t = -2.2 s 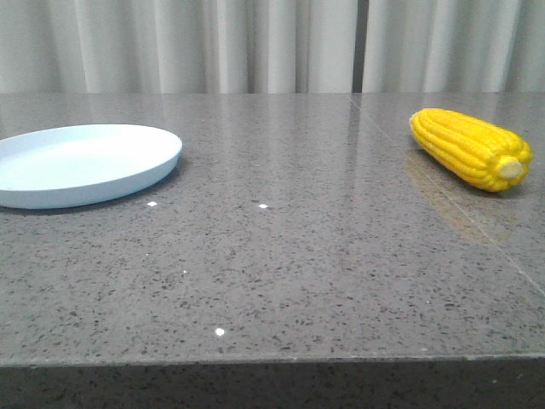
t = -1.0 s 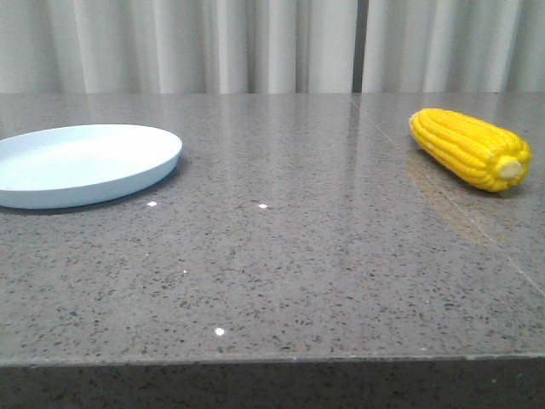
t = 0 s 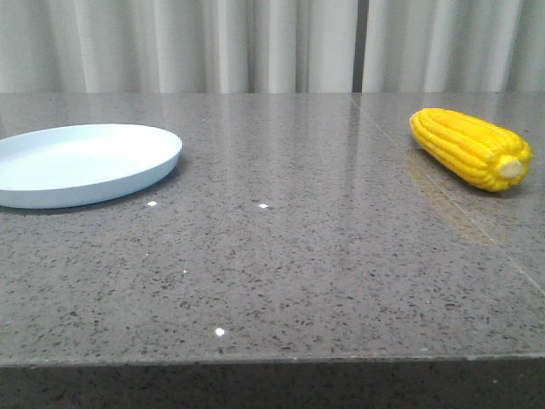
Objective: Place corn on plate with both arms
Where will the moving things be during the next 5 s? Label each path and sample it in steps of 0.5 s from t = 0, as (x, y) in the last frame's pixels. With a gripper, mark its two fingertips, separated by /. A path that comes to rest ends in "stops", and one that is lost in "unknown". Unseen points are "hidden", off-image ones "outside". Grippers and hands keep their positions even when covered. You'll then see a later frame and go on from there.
light blue plate: (78, 165) (78, 165) (78, 165) (78, 165) (79, 165) (85, 166) (94, 163) (143, 158) (245, 156) (246, 172) (246, 172)
robot's left gripper: outside outside outside outside outside/(17, 127) outside/(25, 147) outside/(12, 158) (53, 99)/(54, 99) (152, 136)/(155, 135) (67, 61)/(92, 57) outside

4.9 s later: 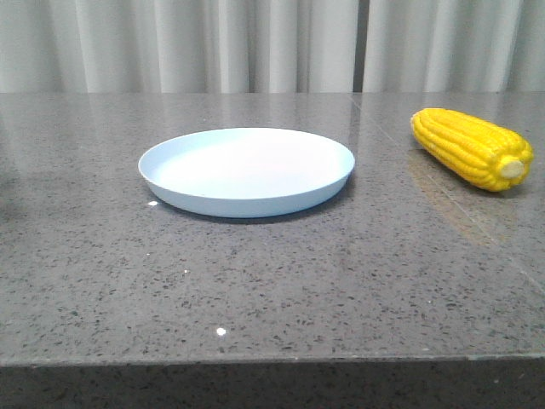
yellow corn cob: (472, 149) (472, 149) (472, 149) (472, 149) (473, 149) (470, 137) (465, 115) (332, 91) (271, 147) (276, 152) (285, 152)
robot's right gripper: outside outside outside outside (463, 94)/(529, 105) (441, 136)/(478, 141) (434, 105)/(474, 112) (301, 77)/(346, 82) (249, 139)/(294, 144) (243, 107)/(315, 118) (421, 11)/(468, 17)

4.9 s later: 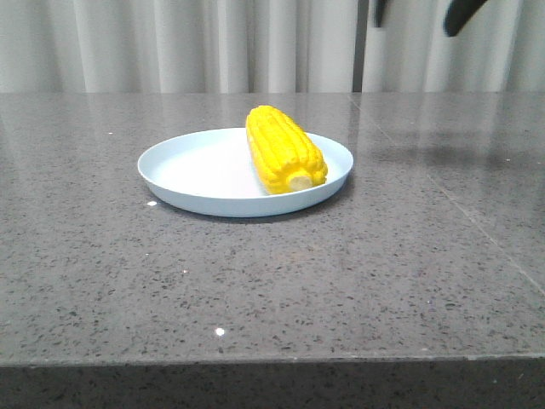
robot's right gripper: (389, 17)/(447, 25) outside outside outside outside outside outside outside outside outside outside

